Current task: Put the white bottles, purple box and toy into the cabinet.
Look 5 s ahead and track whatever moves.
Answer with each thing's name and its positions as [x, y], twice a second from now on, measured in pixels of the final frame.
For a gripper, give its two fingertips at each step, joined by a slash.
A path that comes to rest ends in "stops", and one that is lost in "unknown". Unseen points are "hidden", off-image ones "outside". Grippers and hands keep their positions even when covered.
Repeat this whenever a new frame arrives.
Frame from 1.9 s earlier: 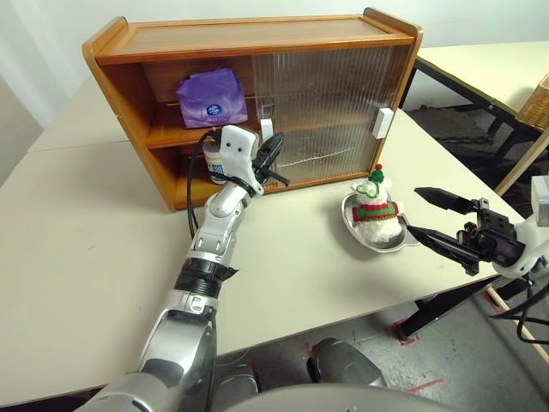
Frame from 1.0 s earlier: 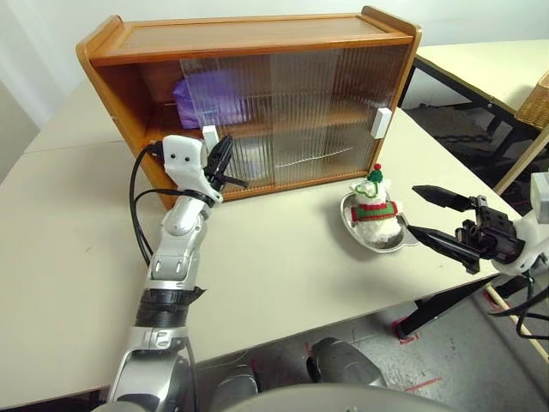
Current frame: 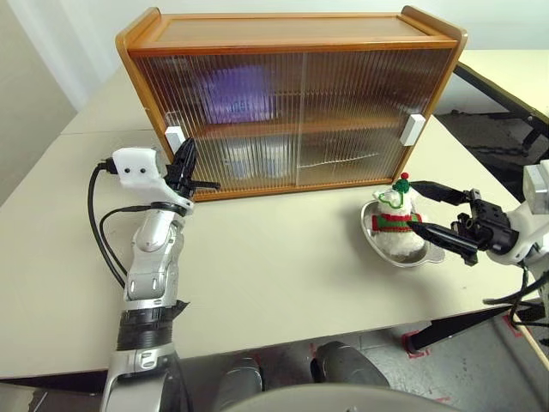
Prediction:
ribbed glass sliding door with white handle: [232, 124] [249, 122] [254, 123] [253, 124] [253, 124] [253, 124] [255, 123] stops
cracked ribbed glass sliding door with white handle: [361, 119] [376, 122] [381, 123] [380, 123] [380, 123] [371, 123] [346, 123] [313, 123] [282, 123] [276, 123] [276, 123]
white plush toy with red and green outfit: [397, 221] [410, 226] [414, 228] stops
steel bowl with ear handles: [400, 233] [411, 239] [415, 241] stops
left gripper: [190, 137]/[194, 139] [223, 158]/[243, 179] [244, 168]/[270, 199] [251, 170]/[275, 203] [252, 171]/[275, 205] [253, 173]/[276, 206] [253, 175]/[276, 208] [253, 182]/[276, 215] [259, 188]/[280, 223] [261, 191]/[281, 225] [264, 192]/[284, 227]
right gripper: [407, 222]/[409, 184] [427, 181]/[430, 167] [447, 153]/[450, 150] [454, 138]/[457, 136] [447, 138]/[449, 136] [435, 138]/[438, 135] [412, 136]/[414, 132] [379, 133]/[382, 130] [351, 134]/[353, 130] [338, 135]/[341, 131] [340, 138]/[342, 134]

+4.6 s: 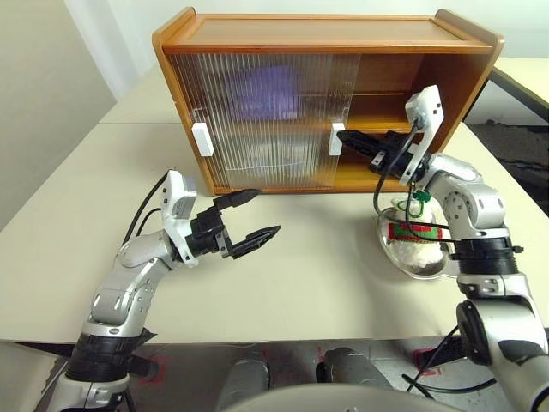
cracked ribbed glass sliding door with white handle: [276, 123] [276, 123] [271, 123] [274, 122] [269, 123] [265, 122] stops
white plush toy with red and green outfit: [415, 229] [415, 229] [417, 231] [419, 232] [415, 229] [413, 229] [411, 228] [414, 230] [412, 227] [406, 156] [400, 105]
left gripper: [261, 191]/[281, 226] [265, 192]/[284, 227] [269, 194]/[287, 229] [269, 195]/[287, 231] [270, 193]/[287, 229] [270, 193]/[287, 229] [270, 193]/[287, 229] [269, 195]/[286, 232] [277, 203]/[288, 248] [275, 203]/[287, 245] [274, 200]/[287, 243]
right gripper: [336, 135]/[339, 131] [341, 138]/[343, 135] [338, 139]/[341, 136] [387, 145]/[390, 141] [418, 212]/[439, 192] [410, 220]/[438, 207] [401, 228]/[428, 219] [401, 228]/[419, 221] [405, 224]/[415, 220] [403, 158]/[413, 154] [395, 106]/[405, 104]

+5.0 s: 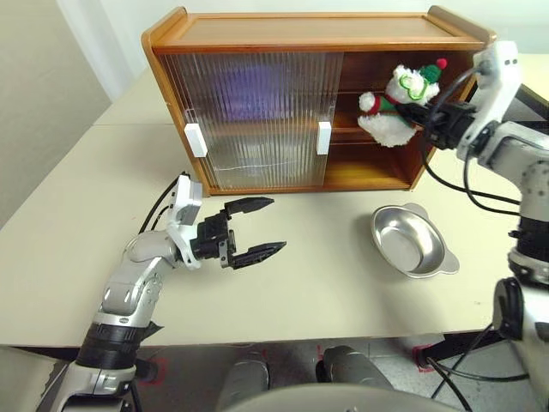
ribbed glass sliding door with white handle: [250, 122] [253, 121] [255, 121] [257, 122] [258, 122] [264, 123] [263, 124] stops
cracked ribbed glass sliding door with white handle: [262, 122] [264, 121] [266, 121] [269, 122] stops
white plush toy with red and green outfit: [400, 105] [395, 92] [398, 92] stops
steel bowl with ear handles: [411, 241] [412, 241] [414, 243] [415, 245] [417, 246] [419, 245] [418, 245] [416, 244] [413, 245] [404, 237] [395, 218]
right gripper: [395, 106]/[405, 104] [393, 94]/[403, 90] [395, 97]/[410, 90] [397, 101]/[417, 89] [404, 118]/[425, 100] [451, 187]/[464, 183] [479, 250]/[487, 248] [472, 278]/[469, 267] [454, 265]/[452, 257] [444, 251]/[444, 248] [433, 230]/[434, 228]

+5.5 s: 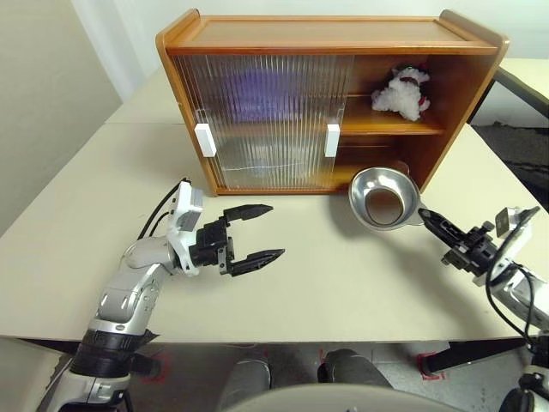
ribbed glass sliding door with white handle: [259, 124] [257, 124] [255, 124] [256, 124] [256, 124] [257, 124] [256, 124] [257, 124] [257, 123] [264, 122] [272, 122]
cracked ribbed glass sliding door with white handle: [271, 124] [269, 124] [266, 124] [268, 124] [269, 124] [269, 124] [267, 124] [269, 124] [269, 123] [302, 122] [338, 123]
steel bowl with ear handles: [384, 198] [378, 178] [372, 162] [368, 155] [370, 156] [372, 157] [370, 156] [372, 157] [374, 157] stops
right gripper: [419, 212]/[419, 209] [404, 188]/[406, 185] [392, 168]/[394, 165] [386, 166]/[388, 163] [379, 168]/[380, 161] [361, 177]/[363, 173] [333, 166]/[335, 163] [310, 153]/[312, 151] [306, 142]/[309, 139] [336, 139]/[339, 136] [368, 136]/[371, 134]

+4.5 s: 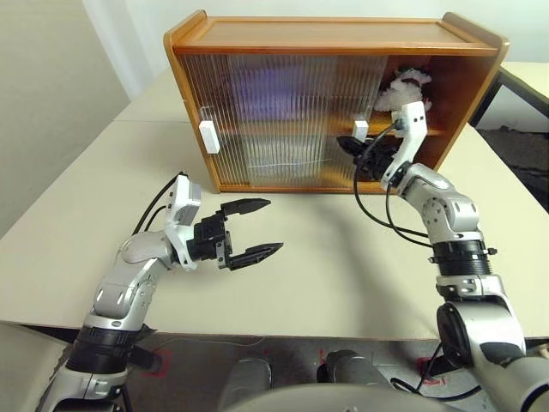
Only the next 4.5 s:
cracked ribbed glass sliding door with white handle: [302, 122] [338, 123] [359, 121] [376, 120] [387, 119] [393, 123] [379, 122] [387, 122] [390, 123] [395, 124]
white plush toy with red and green outfit: [403, 94] [406, 94] [405, 93] [404, 91] [402, 89] [407, 93] [392, 93] [401, 93] [404, 94] [410, 95]
left gripper: [271, 202]/[284, 244] [272, 200]/[284, 242] [272, 200]/[284, 242] [273, 201]/[284, 243] [272, 201]/[284, 243] [266, 202]/[279, 242] [209, 193]/[237, 215] [141, 198]/[181, 207] [117, 193]/[162, 198] [117, 192]/[161, 197]
right gripper: [336, 139]/[339, 136] [368, 136]/[371, 134] [390, 136]/[392, 134] [409, 136]/[412, 133] [407, 142]/[409, 141] [407, 161]/[410, 159] [456, 210]/[477, 202] [474, 202]/[503, 197] [474, 190]/[507, 184] [470, 188]/[504, 181]

